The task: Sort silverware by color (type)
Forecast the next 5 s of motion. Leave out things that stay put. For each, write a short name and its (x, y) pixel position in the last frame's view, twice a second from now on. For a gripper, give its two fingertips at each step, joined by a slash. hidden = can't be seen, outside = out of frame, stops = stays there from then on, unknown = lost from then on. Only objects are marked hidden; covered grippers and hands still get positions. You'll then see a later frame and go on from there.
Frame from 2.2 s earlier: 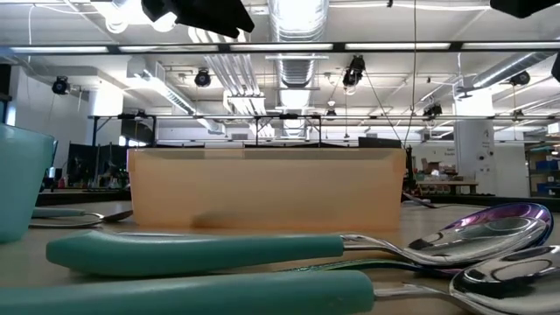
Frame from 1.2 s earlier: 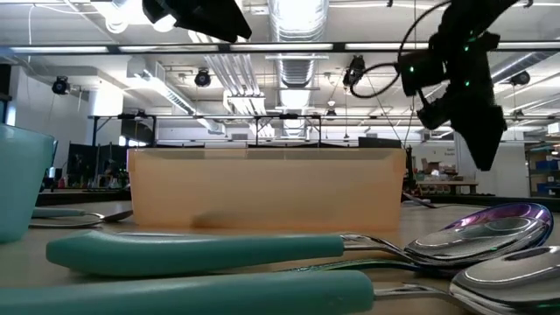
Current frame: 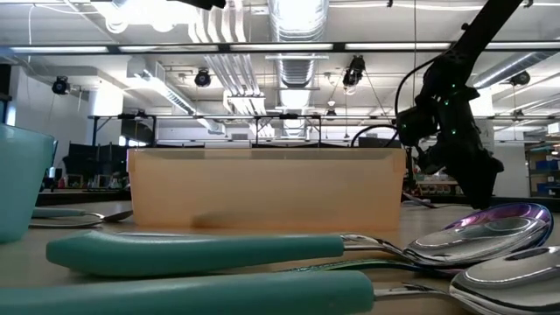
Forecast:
iridescent purple spoon: (443, 203) (443, 203) (443, 203) (443, 203) (412, 180) (344, 118) (308, 69) (298, 48) (293, 39) (293, 39) (284, 43)
robot's left gripper: (212, 7)/(223, 4) (201, 4)/(212, 3) (198, 12)/(209, 14) (194, 11)/(206, 13) (199, 46)/(211, 47) (247, 62)/(257, 59) (276, 50)/(286, 46) (285, 43)/(294, 35) (300, 40)/(309, 33) (303, 46)/(304, 45) (296, 50)/(297, 49)
robot's right gripper: (480, 214)/(487, 214) (458, 192)/(466, 193) (471, 215)/(478, 213) (476, 215)/(476, 215) (427, 185)/(427, 185) (341, 124)/(341, 124) (300, 53)/(300, 54) (296, 24)/(296, 25) (295, 16)/(295, 17) (295, 18)/(294, 19) (296, 22)/(293, 29)

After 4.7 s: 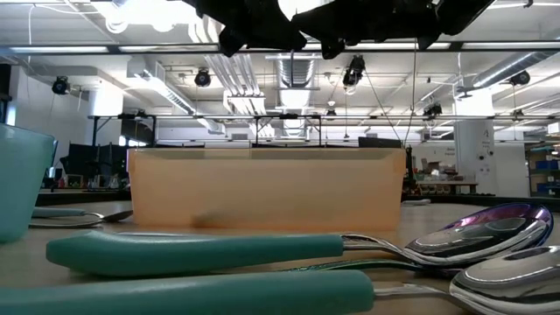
iridescent purple spoon: (292, 39) (278, 45) (197, 2) hidden hidden hidden hidden hidden hidden hidden hidden
small gray-handled spoon: (77, 214) (77, 214) (77, 214) (77, 214) (77, 214) (77, 214) (77, 214) (78, 214) (81, 214) (106, 196) (160, 145)
robot's left gripper: (301, 47)/(302, 46) (285, 58)/(286, 57) (166, 26)/(166, 22) outside outside outside (33, 146)/(23, 144) (35, 204)/(25, 208) (40, 224)/(30, 228) (28, 227)/(28, 228) (145, 162)/(147, 162)
robot's right gripper: (295, 19)/(294, 20) (301, 33)/(299, 43) (309, 57)/(308, 67) (333, 87)/(332, 97) (367, 91)/(363, 101) (371, 88)/(368, 97) (370, 88)/(367, 97) (370, 89)/(367, 97) (369, 88)/(366, 97) (369, 89)/(366, 97) (338, 51)/(335, 60)

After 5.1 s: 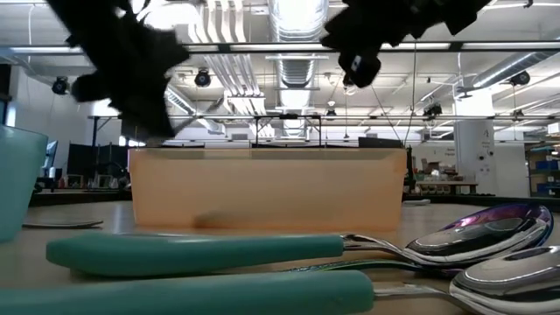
small gray-handled spoon: (179, 125) (272, 22) (285, 13) (296, 8) (302, 3) (305, 8) (326, 38) (335, 75) (324, 116) (311, 164) (296, 215)
robot's left gripper: (167, 140)/(170, 139) (269, 36)/(272, 33) (285, 26)/(288, 23) (299, 10)/(302, 6) (302, 5)/(305, 1) (296, 10)/outside (280, 19)/(294, 7) (250, 30)/(261, 18) (241, 38)/(249, 17) (238, 33)/(245, 8) (189, 66)/(192, 40)
robot's right gripper: (327, 33)/(324, 43) (313, 7)/(311, 17) outside/(299, 6) outside/(294, 12) outside outside (326, 52)/(326, 54) (336, 90)/(336, 93) (325, 135)/(324, 137) (322, 156)/(321, 159) (332, 130)/(329, 143)

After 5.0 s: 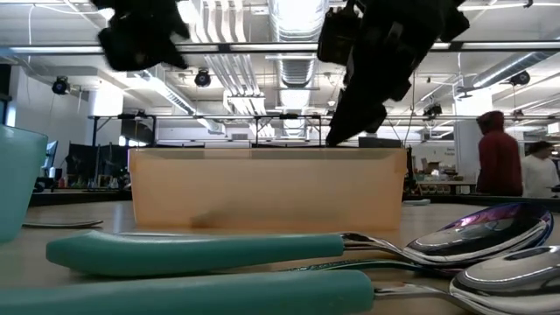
large teal-handled spoon: (296, 249) (296, 249) (296, 249) (296, 249) (296, 249) (292, 249) (288, 249) (284, 249) hidden hidden hidden
iridescent purple spoon: (418, 244) (418, 244) (418, 244) (418, 244) (418, 244) (411, 245) (403, 246) (396, 247) (384, 247) (373, 247) (366, 248)
robot's left gripper: (189, 66)/(192, 40) (140, 89)/(132, 55) (147, 140)/(120, 107) (151, 210)/(95, 203) (187, 260)/(164, 282) (182, 215)/(164, 221) (157, 240)/(135, 250) (137, 298)/outside (146, 245)/(139, 250) (187, 85)/(190, 84) outside
robot's right gripper: (332, 130)/(329, 143) (367, 96)/(362, 108) (390, 88)/(386, 102) (454, 83)/(446, 100) (480, 65)/(469, 86) (476, 68)/(465, 88) (478, 67)/(466, 87) (478, 67)/(465, 87) (478, 67)/(466, 87) (453, 64)/(445, 83) outside

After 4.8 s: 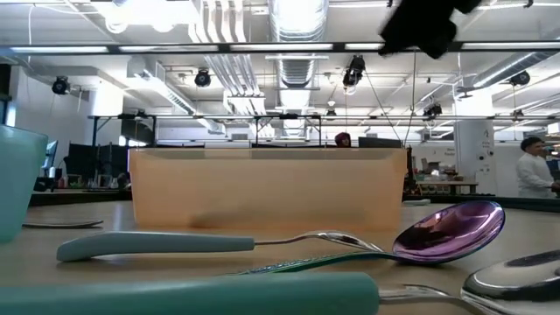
robot's left gripper: outside outside outside outside outside outside outside outside outside (197, 16)/outside (160, 171)/(162, 174)
robot's right gripper: (385, 42)/(384, 56) outside outside outside outside outside outside outside outside outside outside

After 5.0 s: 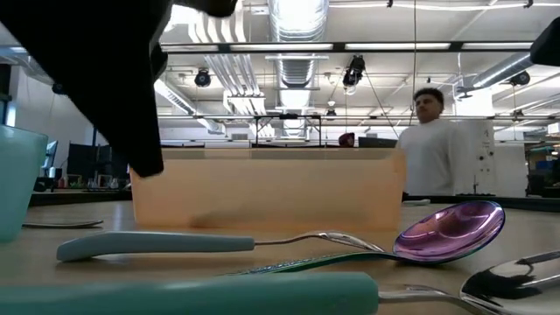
small gray-handled spoon: (220, 245) (220, 245) (222, 244) (232, 230) (293, 29) hidden hidden hidden hidden (335, 22) (320, 105)
robot's left gripper: (160, 171)/(162, 174) (145, 219)/(147, 227) (132, 267)/(131, 286) (143, 243)/(144, 245) (245, 46)/(248, 44) outside outside outside outside outside outside
robot's right gripper: outside outside outside outside (556, 54)/(529, 73) outside outside outside outside (317, 38)/(317, 38) (307, 124)/(307, 124)

